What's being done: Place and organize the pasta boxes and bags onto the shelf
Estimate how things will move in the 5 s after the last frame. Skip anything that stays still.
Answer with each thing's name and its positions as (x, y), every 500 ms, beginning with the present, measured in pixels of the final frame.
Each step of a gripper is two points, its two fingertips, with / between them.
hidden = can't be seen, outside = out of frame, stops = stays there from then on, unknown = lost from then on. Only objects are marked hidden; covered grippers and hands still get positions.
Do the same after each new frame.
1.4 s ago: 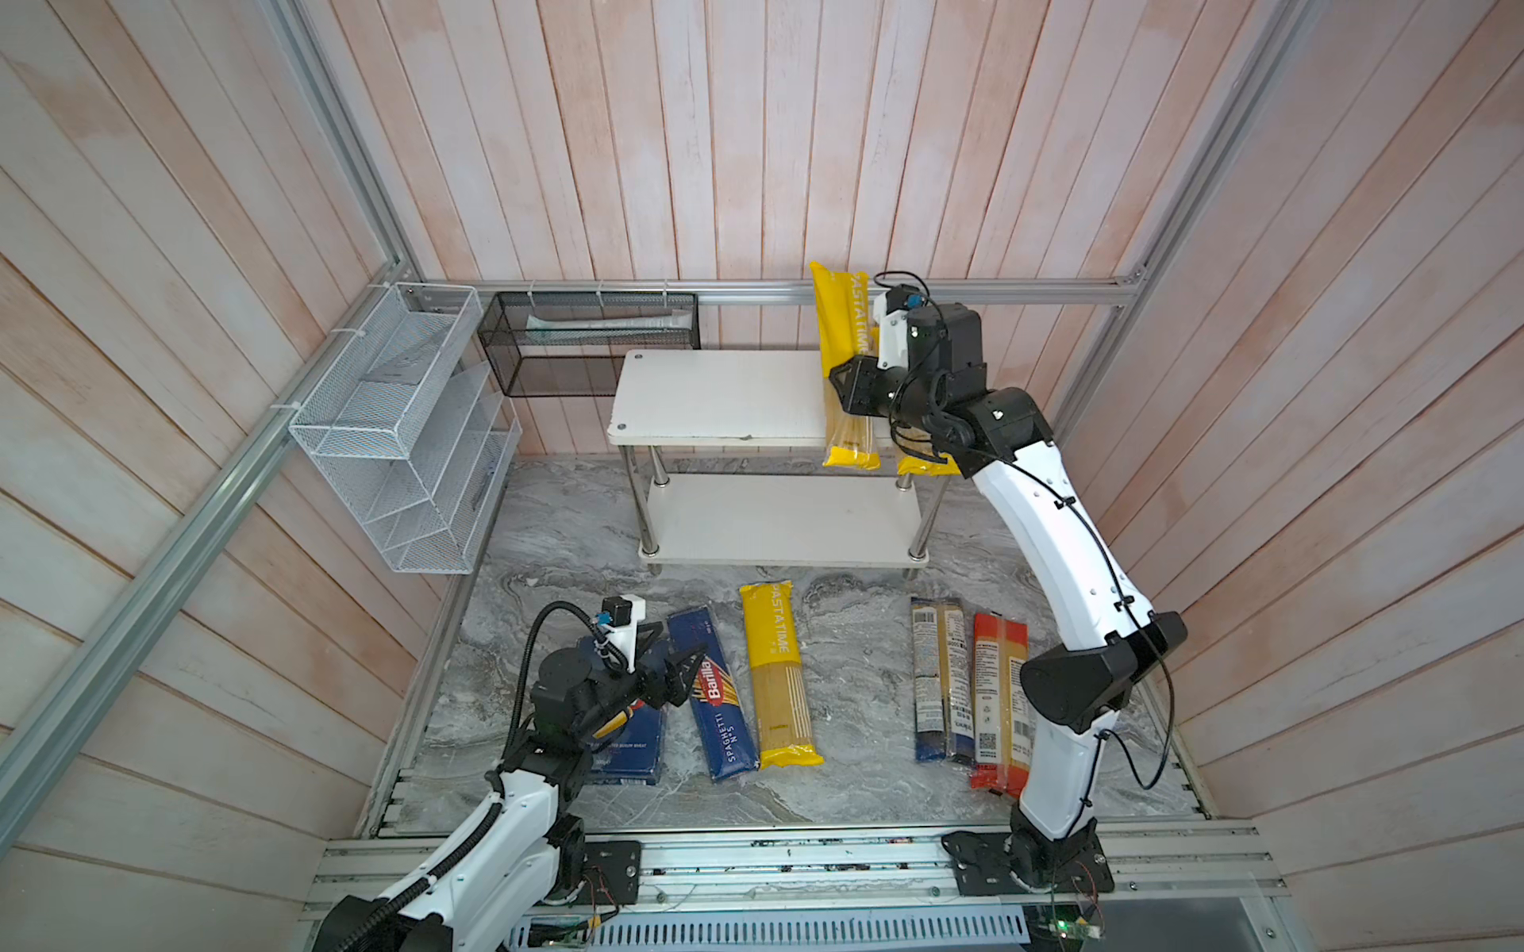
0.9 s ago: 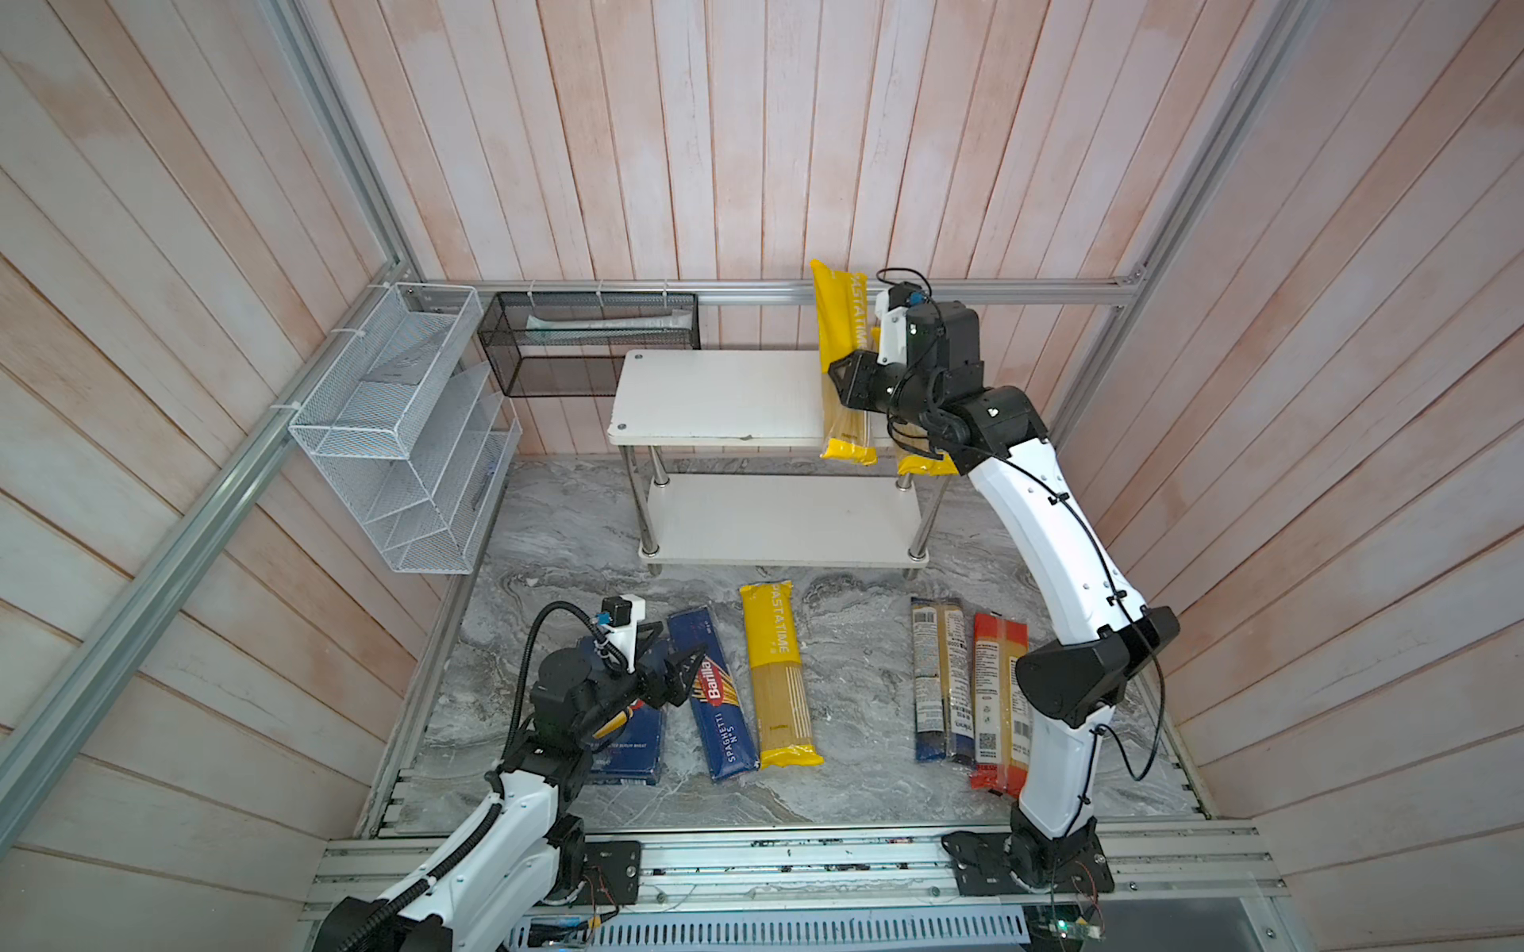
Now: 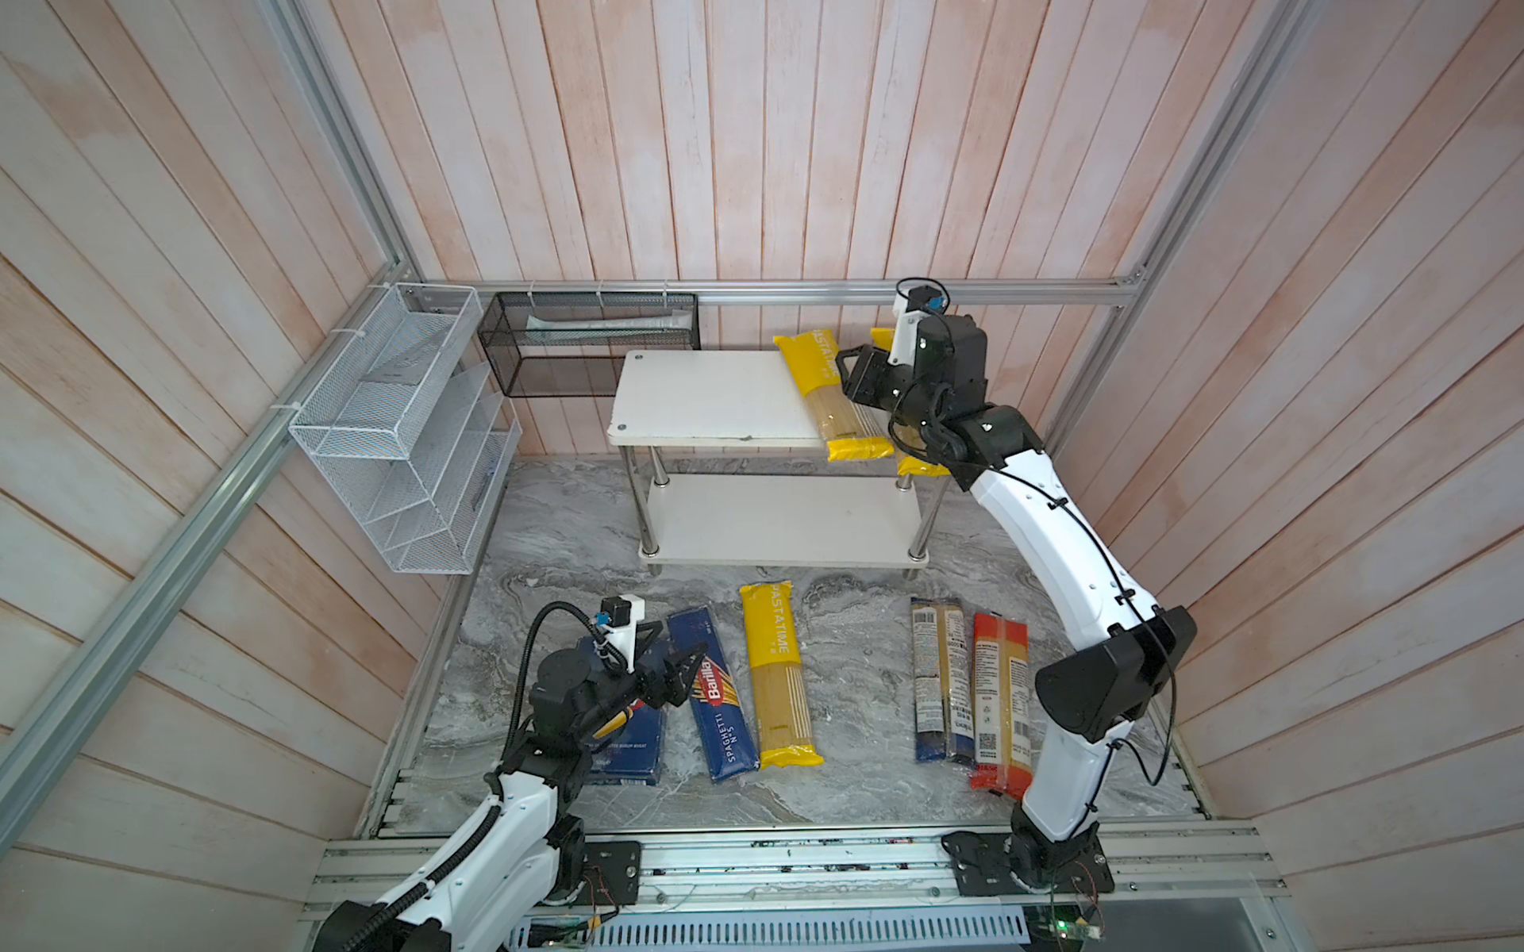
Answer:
robot's left gripper: (663, 624)/(706, 645) (662, 624)/(706, 645) (662, 624)/(706, 645) (662, 624)/(706, 645) (661, 622)/(704, 644) (661, 624)/(704, 646) (658, 625)/(702, 645) (654, 629)/(700, 646) (648, 622)/(695, 639) (634, 611)/(686, 626) (630, 604)/(683, 619)
robot's right gripper: (835, 357)/(857, 363) (830, 377)/(869, 374) (821, 421)/(877, 411) (808, 417)/(867, 407) (809, 411)/(867, 408) (820, 406)/(864, 409) (790, 408)/(847, 411) (861, 568)/(919, 556) (865, 636)/(923, 628) (878, 668)/(936, 672) (904, 664)/(963, 680)

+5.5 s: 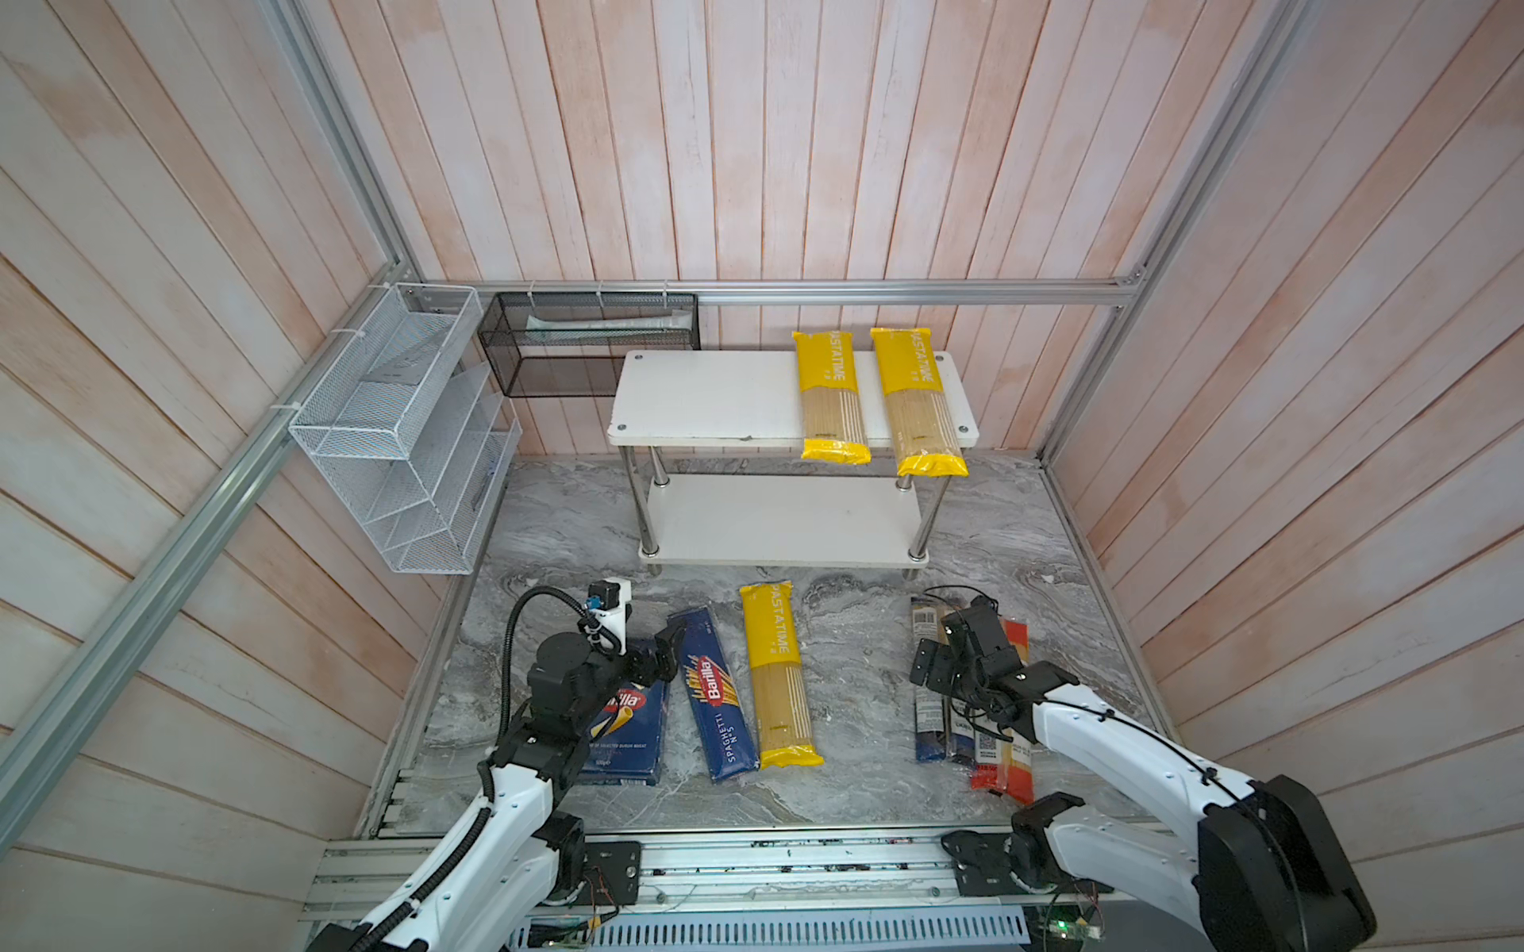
clear and navy spaghetti bag: (943, 681) (943, 681) (938, 682) (920, 686) (916, 687) (914, 688) (914, 688) (906, 686) stops
robot's right gripper: (919, 659)/(976, 677) (911, 657)/(967, 672) (903, 661)/(958, 673) (882, 673)/(937, 679) (886, 662)/(943, 673) (894, 672)/(951, 684) (879, 666)/(935, 676) (862, 660)/(917, 663) (865, 687)/(921, 686) stops

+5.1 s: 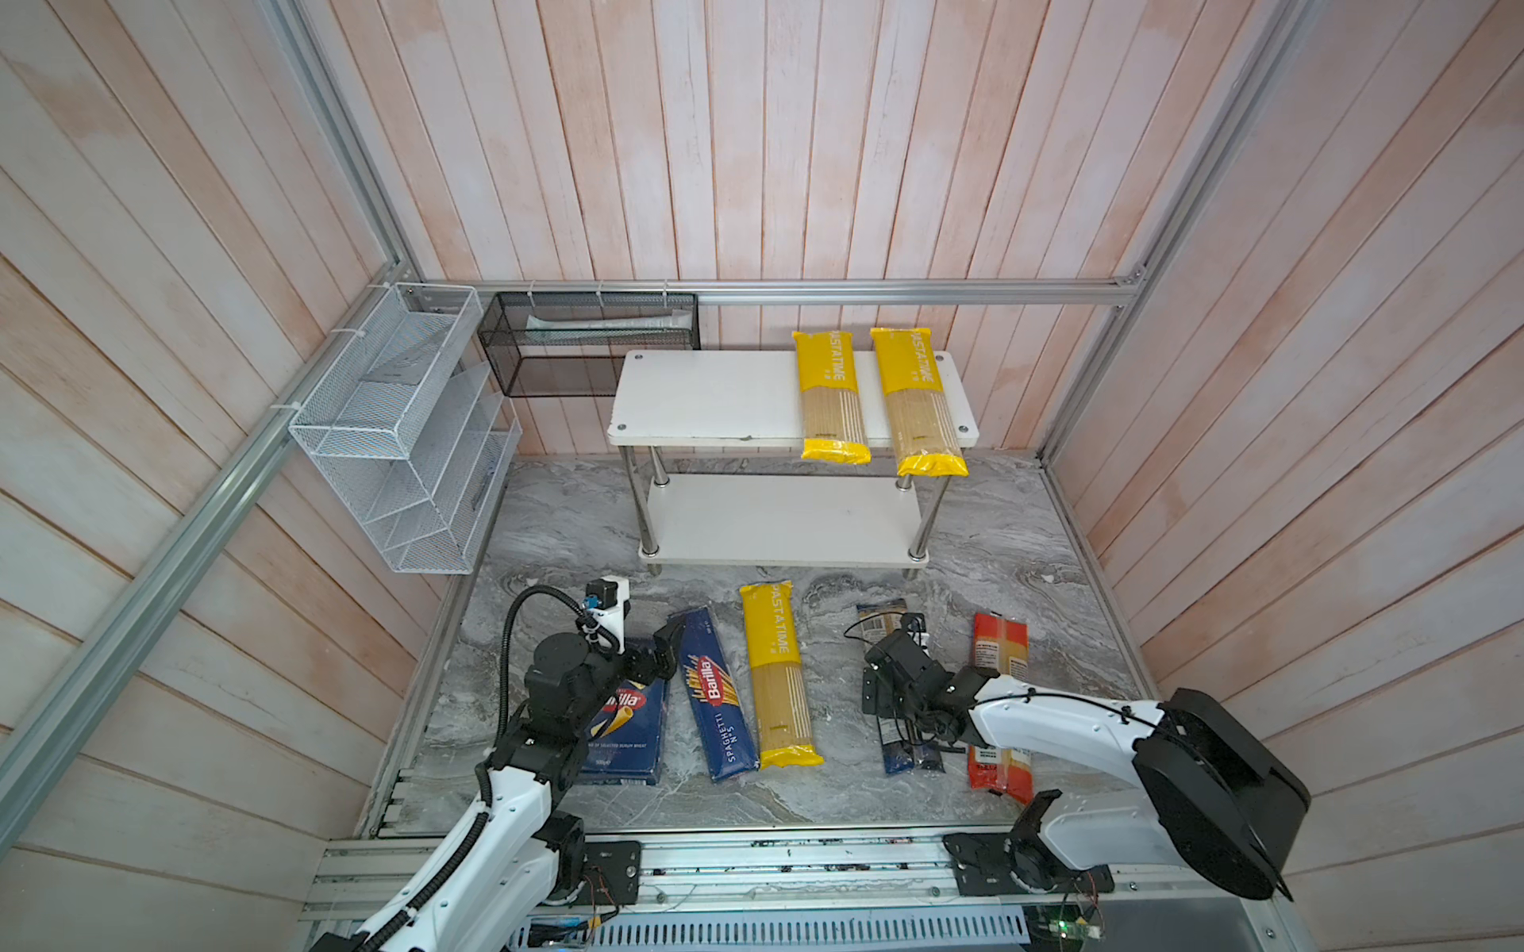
clear and navy spaghetti bag: (900, 688) (895, 683) (900, 686) (904, 691) (909, 693) (910, 690) (906, 681) (896, 672) (884, 663) (858, 647) (818, 623)
robot's left gripper: (630, 604)/(684, 618) (630, 604)/(684, 618) (629, 603)/(683, 617) (628, 601)/(682, 616) (623, 599)/(679, 612) (634, 620)/(685, 632) (636, 629)/(685, 640) (637, 631)/(686, 641) (639, 637)/(688, 645) (629, 629)/(679, 635) (625, 610)/(677, 619)
robot's right gripper: (870, 687)/(926, 690) (871, 681)/(911, 683) (878, 684)/(908, 686) (886, 690)/(908, 691) (894, 688)/(913, 689) (894, 686)/(910, 688) (887, 668)/(903, 669) (884, 658)/(899, 658) (876, 658)/(890, 657) (843, 655)/(858, 651) (807, 628)/(822, 623)

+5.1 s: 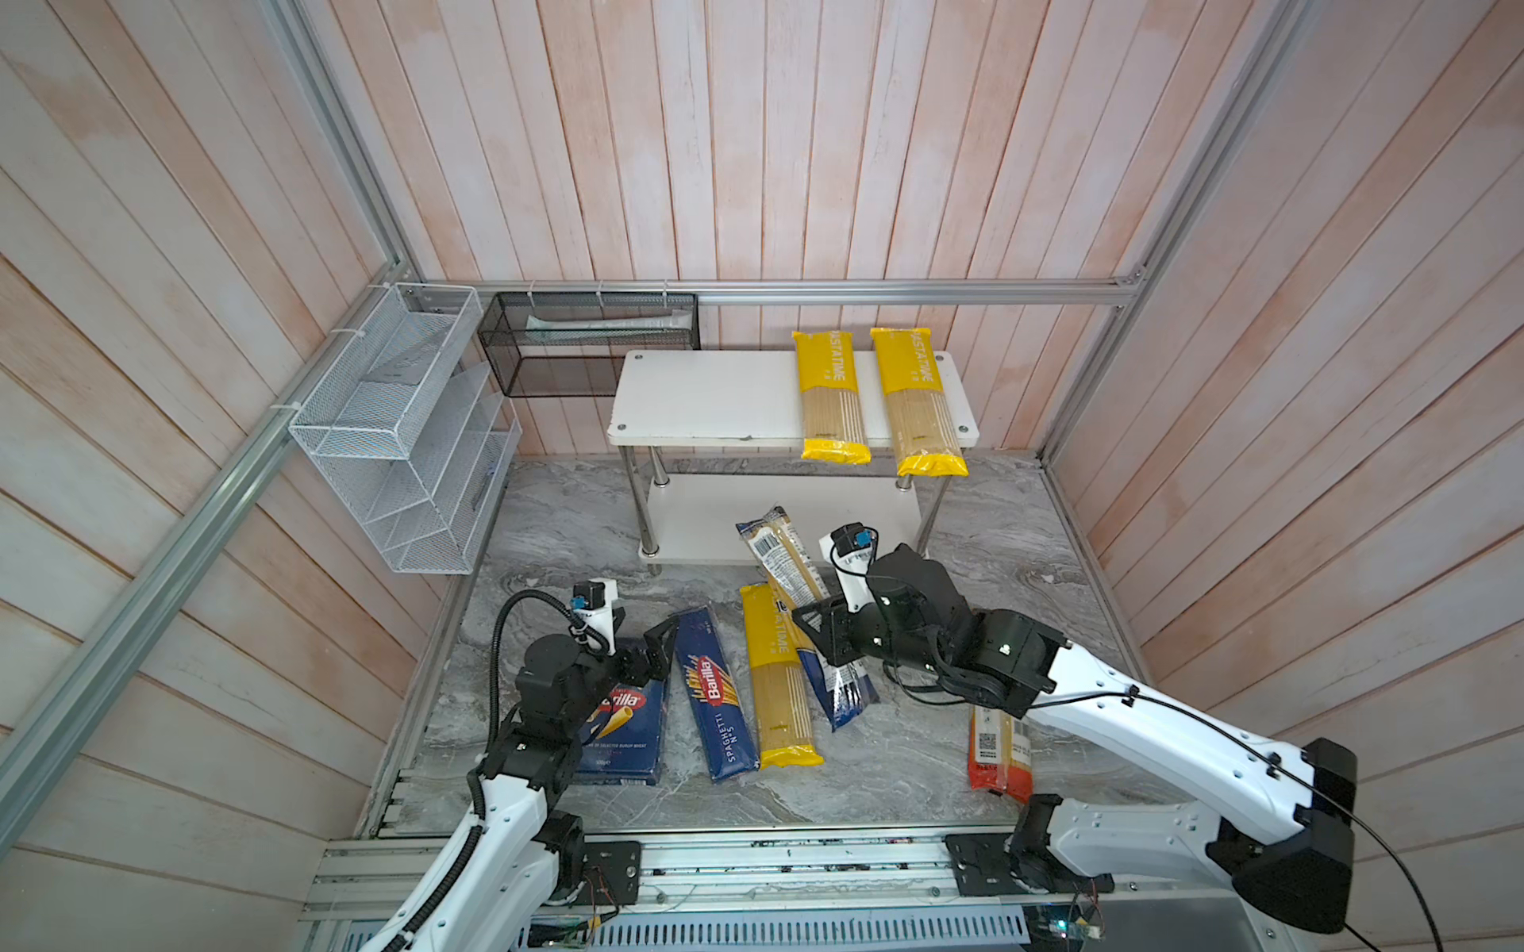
clear and navy spaghetti bag: (807, 616) (752, 545) (720, 481) (717, 427) (742, 405) (756, 384) (765, 365) (766, 374) (764, 397) stops
robot's right gripper: (794, 614)/(809, 609) (735, 544)/(750, 540) (703, 475)/(720, 471) (706, 425)/(722, 422) (732, 402)/(749, 400) (742, 375)/(758, 376) (751, 363)/(767, 365) (757, 359)/(775, 363) (758, 346)/(782, 353) (766, 381)/(792, 380) (773, 462)/(796, 456)

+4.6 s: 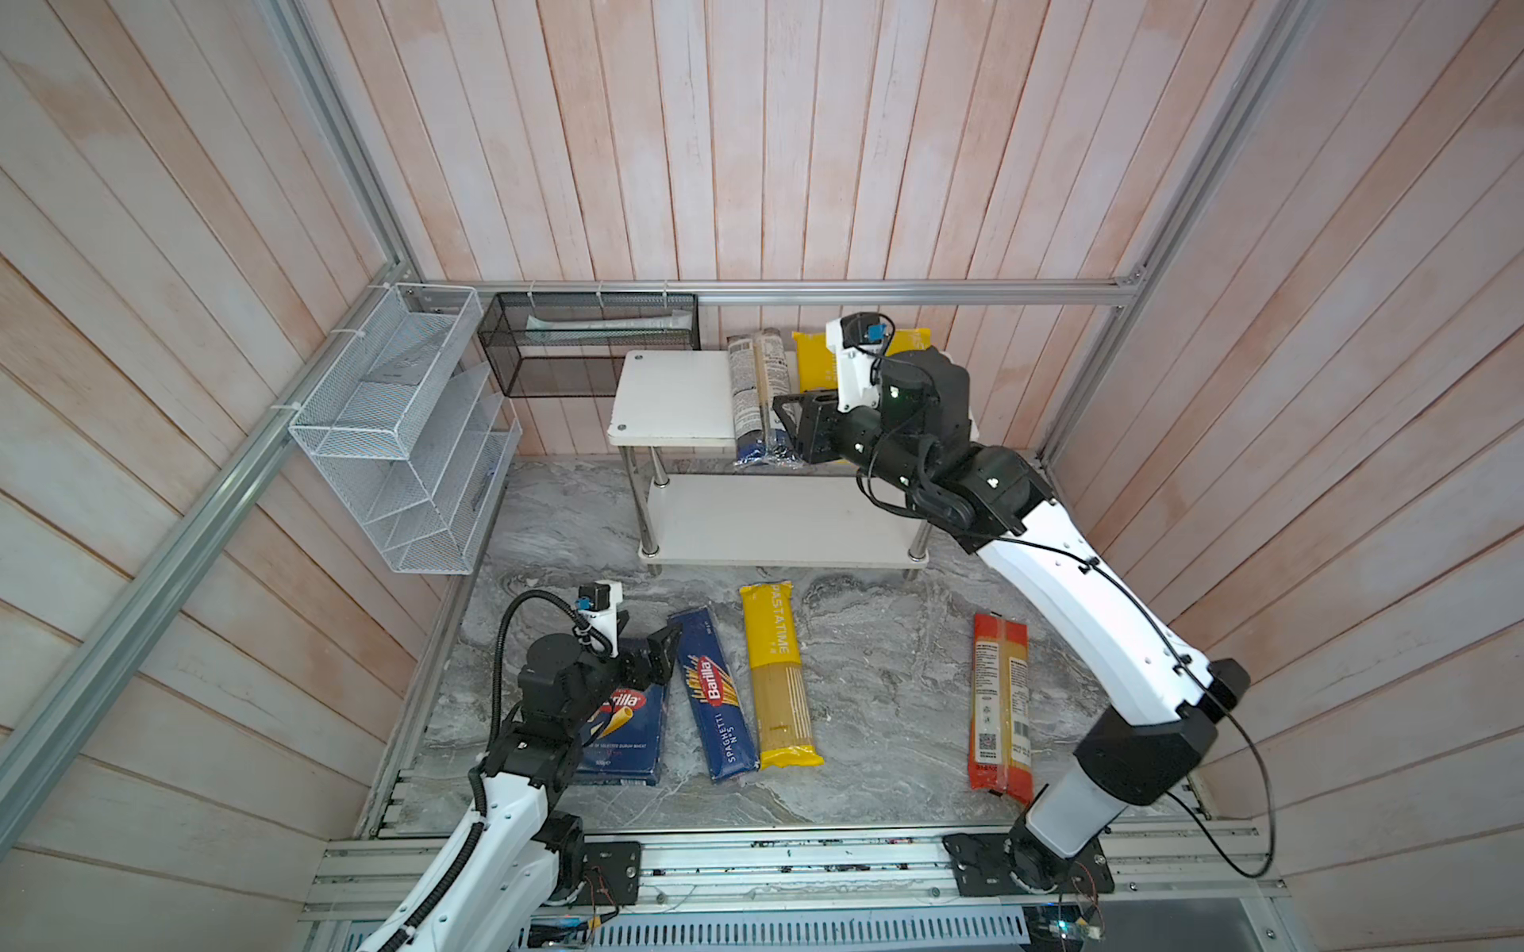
robot's left gripper: (628, 614)/(680, 624) (628, 614)/(680, 624) (628, 614)/(680, 624) (628, 613)/(680, 624) (629, 614)/(680, 624) (640, 631)/(688, 639) (642, 634)/(690, 641) stops
robot's right gripper: (773, 402)/(800, 399) (763, 468)/(786, 461) (726, 472)/(749, 465) (716, 485)/(739, 477) (798, 608)/(823, 600) (906, 648)/(939, 651) (943, 648)/(983, 665) (960, 644)/(1007, 669) (989, 647)/(1038, 680) (974, 661)/(1022, 695) (957, 648)/(1002, 681)

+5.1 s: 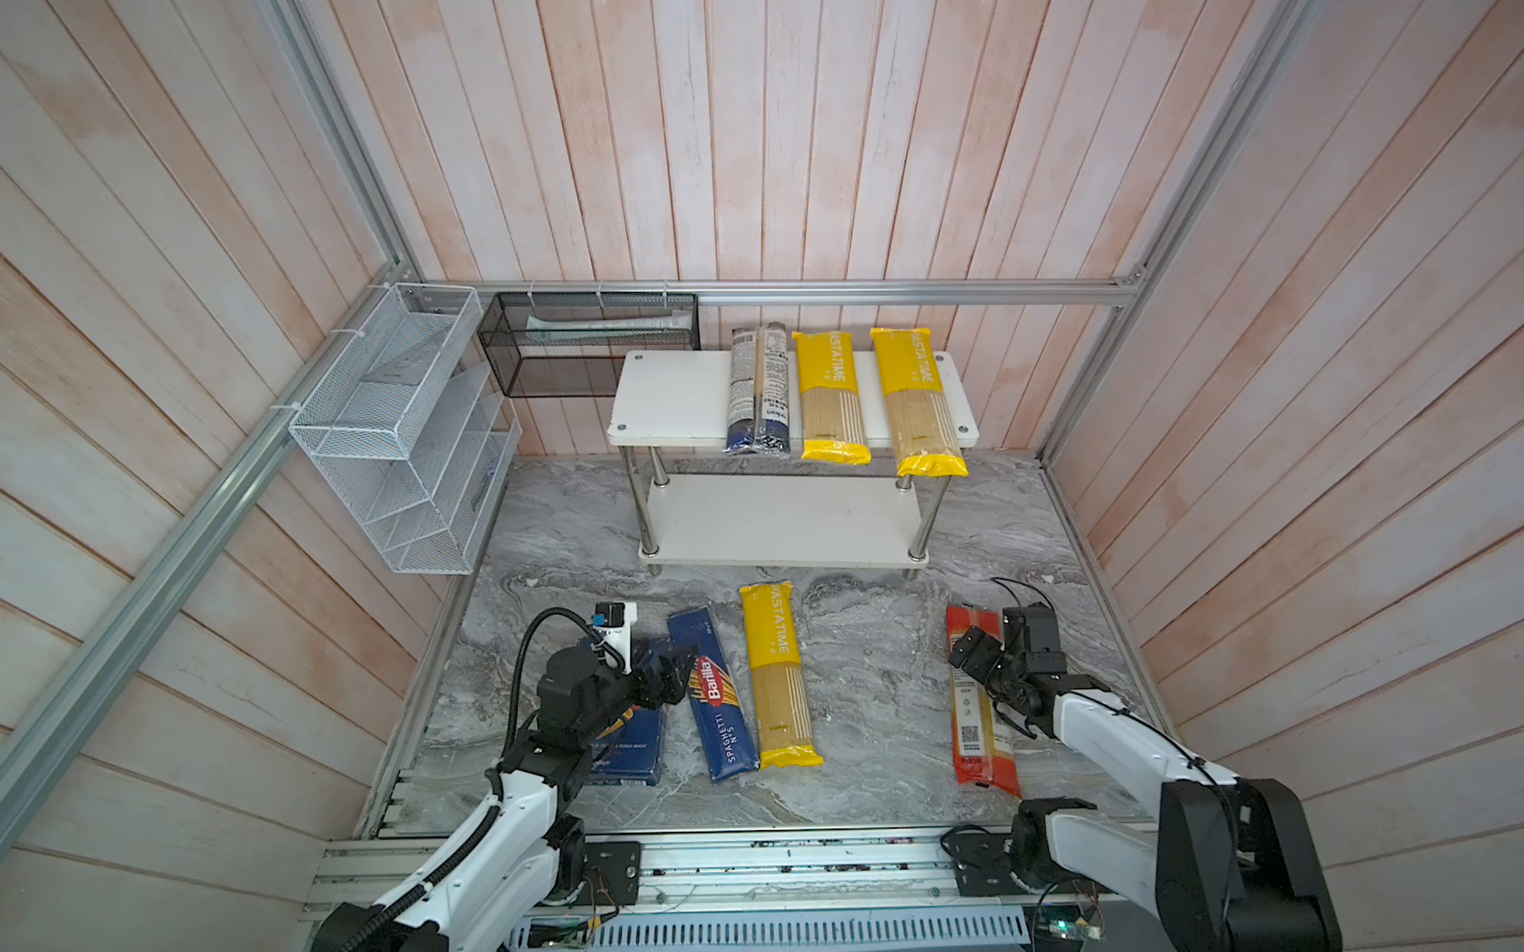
red spaghetti bag: (979, 697) (969, 697) (948, 697) (939, 697) (925, 701) stops
robot's right gripper: (957, 647)/(1002, 679) (952, 649)/(994, 680) (924, 648)/(964, 677) (909, 646)/(956, 668) (893, 679)/(946, 699) (889, 687)/(946, 701) (887, 689)/(946, 701) (889, 692)/(946, 703) (895, 693)/(939, 702) (901, 698)/(935, 706) (910, 702)/(933, 707)

